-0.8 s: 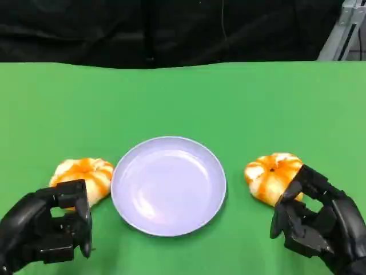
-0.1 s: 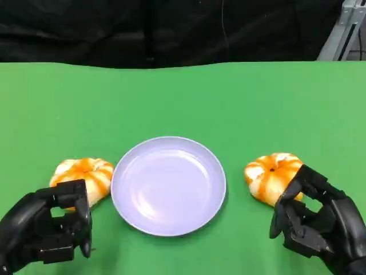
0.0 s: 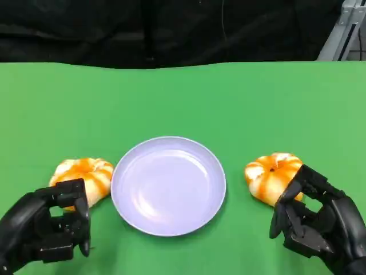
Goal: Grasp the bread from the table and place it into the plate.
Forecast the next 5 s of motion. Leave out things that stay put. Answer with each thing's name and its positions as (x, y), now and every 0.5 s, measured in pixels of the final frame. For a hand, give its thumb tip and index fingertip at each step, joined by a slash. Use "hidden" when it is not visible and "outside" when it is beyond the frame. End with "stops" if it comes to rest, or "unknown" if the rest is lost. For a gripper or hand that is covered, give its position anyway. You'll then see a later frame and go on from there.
orange-striped bread roll: (82, 184) (82, 184) (82, 184) (83, 183) (83, 183) (86, 182) (86, 180) (95, 160) (125, 146) (162, 173) (173, 184)
left robot hand: (85, 253)/(88, 226) (106, 219)/(117, 179) (109, 221)/(110, 164) (106, 223)/(108, 164) (99, 212)/(96, 166) (98, 204)/(96, 164) (97, 197)/(93, 165) (104, 182)/(99, 146) (124, 166)/(129, 133) (160, 192)/(169, 160) (155, 207)/(180, 164)

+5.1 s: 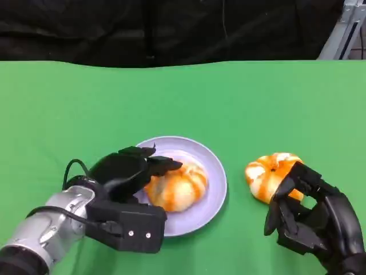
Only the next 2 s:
left robot hand: (154, 210)/(182, 165) (148, 203)/(162, 172) (121, 221)/(122, 194) (86, 257)/(81, 223) (85, 261)/(81, 229)

